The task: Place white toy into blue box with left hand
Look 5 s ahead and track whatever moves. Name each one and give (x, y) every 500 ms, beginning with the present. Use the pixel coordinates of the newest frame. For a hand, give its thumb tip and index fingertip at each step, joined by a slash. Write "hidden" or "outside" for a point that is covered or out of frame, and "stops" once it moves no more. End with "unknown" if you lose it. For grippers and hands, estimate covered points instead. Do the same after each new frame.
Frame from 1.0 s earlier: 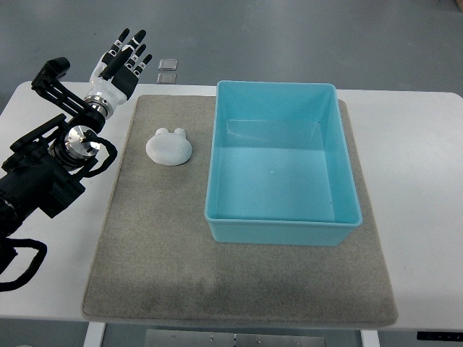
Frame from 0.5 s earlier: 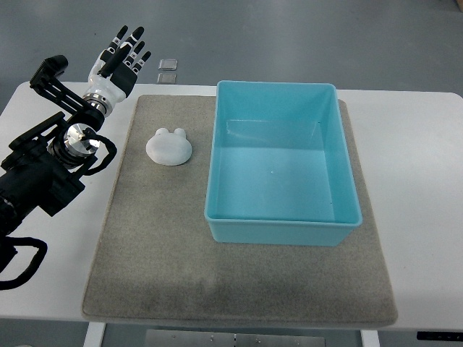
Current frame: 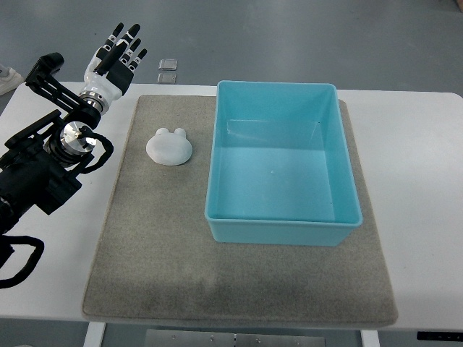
white bunny toy: (169, 147) (169, 147) (169, 147) (169, 147) (169, 147) (169, 147) (169, 147) (169, 148) (161, 148) (165, 98) (201, 71)
black and white robot hand: (137, 26)/(122, 25) (158, 47)/(147, 29) (180, 68)/(173, 34) (193, 92)/(194, 45) (174, 129)/(193, 82) (157, 157)/(193, 113) (156, 165)/(193, 123) (162, 164)/(189, 139) (166, 152)/(177, 139) (171, 101)/(181, 87) (205, 75)/(216, 59)

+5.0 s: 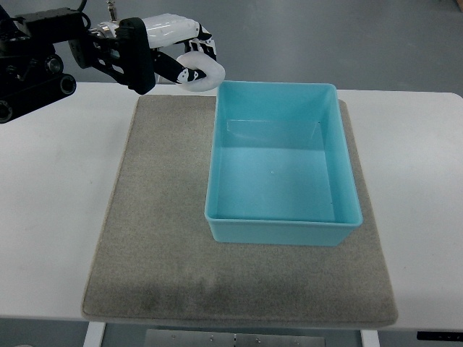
white bunny toy: (200, 71) (245, 102) (273, 140) (288, 168) (270, 161) (267, 159) stops
black and white robot hand: (205, 74)/(216, 59) (249, 106)/(261, 92) (273, 142)/(290, 120) (264, 154)/(306, 95) (250, 128)/(285, 65) (195, 89)/(214, 26) (166, 62)/(160, 5) (150, 26)/(120, 0) (150, 9)/(121, 0) (144, 0)/(124, 0) (138, 0)/(122, 0)

